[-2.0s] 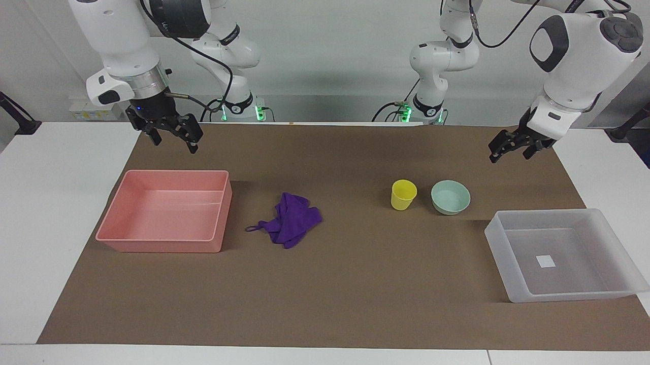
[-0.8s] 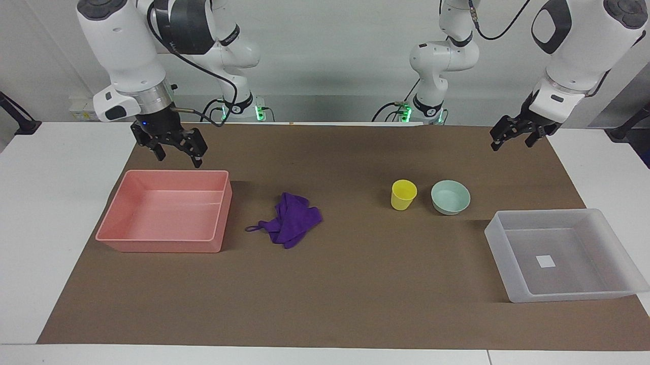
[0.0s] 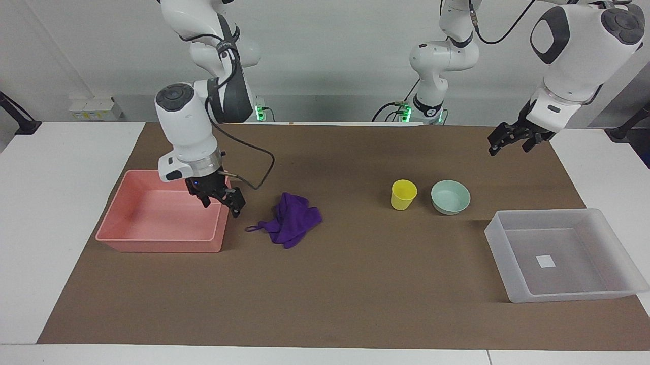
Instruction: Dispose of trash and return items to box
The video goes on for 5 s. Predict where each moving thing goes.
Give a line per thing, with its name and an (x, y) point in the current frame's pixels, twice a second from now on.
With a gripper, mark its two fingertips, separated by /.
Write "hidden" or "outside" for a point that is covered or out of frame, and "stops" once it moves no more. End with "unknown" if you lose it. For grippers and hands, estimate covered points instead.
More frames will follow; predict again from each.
purple cloth: (289, 220) (289, 220) (289, 221) (289, 222) (284, 220) (250, 203) (198, 176) (177, 180) (179, 199) (185, 213) (184, 212)
pale green bowl: (450, 197) (450, 197) (450, 197) (450, 197) (447, 197) (448, 195) (455, 189) (489, 182) (548, 225) (545, 244) (538, 249)
robot's left gripper: (493, 153)/(524, 149) (484, 156)/(516, 153) (461, 172)/(490, 170) (444, 188)/(470, 186) (443, 192)/(466, 190) (451, 195)/(453, 195) (470, 189)/(471, 189) (506, 182)/(507, 182) (564, 223)/(565, 223) (555, 244)/(556, 244) (555, 248)/(573, 246)
robot's right gripper: (209, 206)/(236, 216) (228, 218)/(253, 227) (264, 220)/(289, 228) (276, 219)/(301, 226) (286, 221)/(297, 224) (258, 202)/(261, 203) (196, 174)/(198, 175) (178, 180)/(180, 182) (178, 197)/(181, 199) (161, 190)/(178, 199) (142, 155)/(170, 165)

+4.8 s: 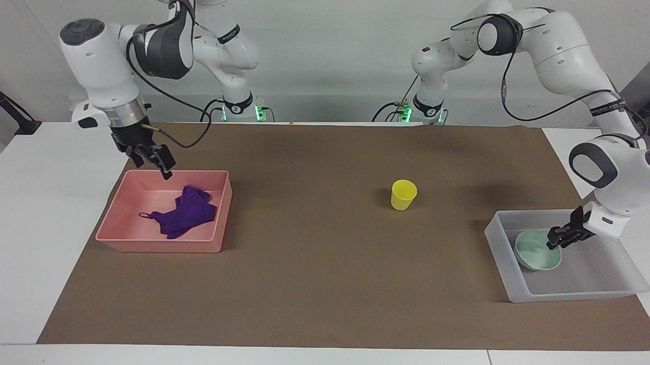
yellow cup: (403, 195) (403, 195) (403, 195) (403, 195) (403, 195) (406, 196) (479, 201) (537, 228) (541, 233) (542, 234) (543, 240)
robot's left gripper: (551, 247)/(562, 246) (525, 223)/(556, 224) (426, 199)/(456, 204) (403, 193)/(431, 198) (406, 194)/(424, 197) (413, 197)/(415, 197) (487, 199)/(488, 199) (564, 230)/(566, 230) (551, 233)/(552, 233) (553, 234)/(556, 234) (532, 224)/(563, 229)
robot's right gripper: (141, 165)/(168, 176) (146, 140)/(178, 150) (153, 139)/(185, 148) (153, 141)/(187, 146) (153, 141)/(188, 147) (154, 145)/(188, 151) stops

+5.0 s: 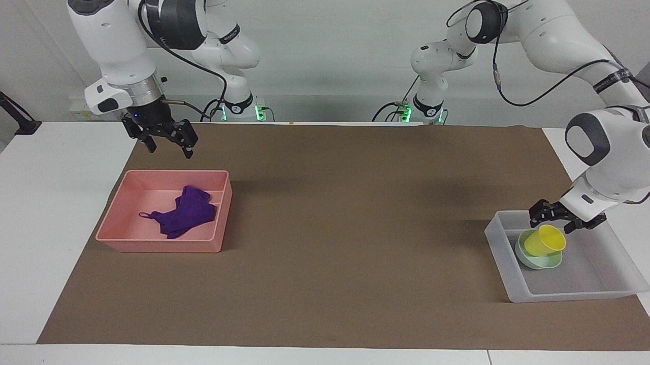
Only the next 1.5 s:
robot's left gripper: (533, 225)/(564, 230) (496, 176)/(533, 179) (495, 150)/(531, 152) (493, 151)/(527, 153)

